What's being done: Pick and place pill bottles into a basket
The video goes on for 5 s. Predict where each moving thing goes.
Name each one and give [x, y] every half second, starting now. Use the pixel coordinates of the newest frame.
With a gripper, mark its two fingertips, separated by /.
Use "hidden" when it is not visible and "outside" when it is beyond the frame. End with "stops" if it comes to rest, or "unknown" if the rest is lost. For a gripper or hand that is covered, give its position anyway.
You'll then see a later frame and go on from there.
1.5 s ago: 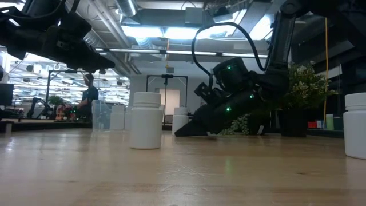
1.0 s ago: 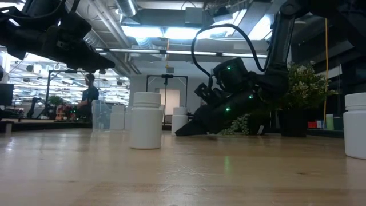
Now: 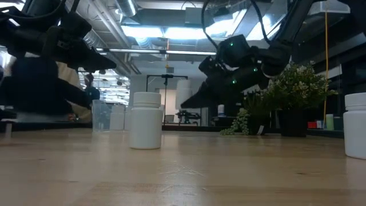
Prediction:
white pill bottle: [184, 94] [181, 83] [177, 71] [175, 64] [174, 63] [174, 62] [174, 62] [171, 65] [156, 70] [132, 76] [113, 82]
robot's left gripper: [116, 66]/[113, 64] [119, 63]/[114, 59] [125, 61]/[124, 54] [150, 67]/[151, 61] [164, 57]/[165, 50] [174, 57]/[176, 52] [178, 57]/[180, 52] [176, 59]/[177, 56] [163, 57]/[163, 56] [131, 62]/[133, 61] [114, 78]/[118, 78]
robot's right gripper: [183, 106]/[183, 107] [187, 91]/[186, 92] [179, 80]/[178, 82] [174, 73]/[173, 75] [173, 72]/[173, 75] [173, 72]/[172, 74] [173, 72]/[172, 74] [174, 72]/[172, 75] [176, 74]/[175, 76] [182, 75]/[182, 75] [183, 73]/[183, 73]

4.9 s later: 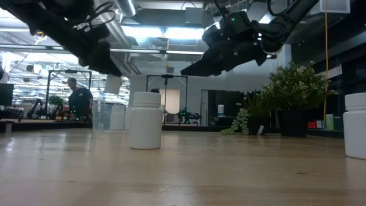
white pill bottle: [114, 81] [110, 88] [106, 95] [104, 99] [104, 99] [104, 99] [104, 107] [103, 120] stops
robot's left gripper: [117, 76]/[121, 76] [113, 83]/[118, 83] [108, 88]/[113, 89] [106, 92]/[112, 92] [106, 92]/[112, 92] [106, 92]/[112, 93] [106, 92]/[112, 93] [106, 92]/[112, 93] [107, 92]/[113, 93] [118, 83]/[122, 82] [119, 81]/[124, 79]

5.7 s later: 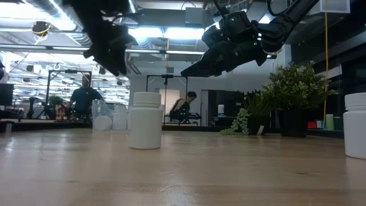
robot's left gripper: [118, 76]/[124, 75] [121, 79]/[128, 79] [122, 81]/[128, 82] [121, 82]/[128, 82] [122, 81]/[128, 82] [119, 81]/[131, 82] [112, 85]/[126, 85] [107, 99]/[120, 102] [101, 105]/[114, 108] [100, 109]/[114, 112] [100, 109]/[114, 112]
robot's right gripper: [183, 74]/[183, 74] [183, 74]/[183, 74] [184, 74]/[183, 74] [183, 73]/[183, 74] [181, 68]/[181, 68] [180, 64]/[179, 65] stops

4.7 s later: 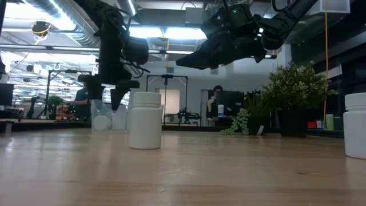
white pill bottle: [102, 123] [102, 123] [101, 123] [99, 123] [98, 123] [97, 123] [96, 123] [97, 119] [103, 109] [109, 103] [112, 104]
clear plastic basket: [126, 116] [126, 116] [125, 116] [123, 116] [121, 116] stops
robot's left gripper: [99, 109]/[113, 112] [103, 110]/[117, 112] [102, 109]/[116, 112] [96, 117]/[110, 120] [97, 118]/[111, 120] [95, 122]/[109, 125] [94, 124]/[107, 127] [98, 119]/[106, 121] [102, 103]/[111, 104] [107, 98]/[115, 100] [110, 99]/[119, 101]

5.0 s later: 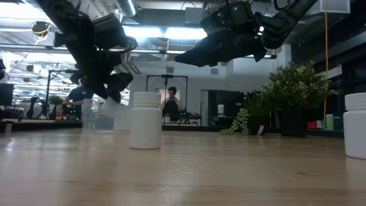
white pill bottle: [112, 104] [111, 104] [109, 106] [109, 111] [109, 115] stops
robot's left gripper: [110, 99]/[119, 101] [109, 98]/[118, 100] [106, 101]/[115, 102] [108, 106]/[117, 108] [108, 107]/[118, 110] [108, 106]/[119, 109] [115, 102]/[125, 105] [132, 87]/[142, 91] [139, 58]/[145, 60] [115, 38]/[115, 37] [108, 40]/[108, 39]
robot's right gripper: [178, 59]/[177, 59] [177, 59]/[177, 59] [177, 59]/[177, 59] [177, 57]/[177, 57] [177, 57]/[177, 57] [177, 57]/[177, 57] [177, 57]/[177, 57] [177, 57]/[177, 58] [178, 61]/[178, 61] [182, 64]/[181, 64] [201, 42]/[201, 43]

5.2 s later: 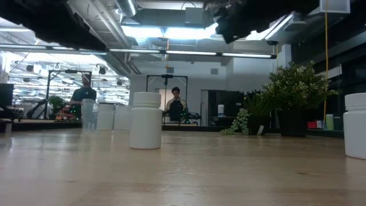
robot's left gripper: [104, 48]/[104, 48] [101, 55]/[101, 55] [101, 54]/[101, 54] [101, 54]/[101, 54] [103, 54]/[103, 54] [105, 54]/[105, 54] [109, 54]/[108, 54] [109, 47]/[109, 46] stops
robot's right gripper: [221, 29]/[221, 29] [286, 46]/[285, 46] [351, 34]/[351, 35] outside outside outside outside outside outside outside outside/[365, 139]

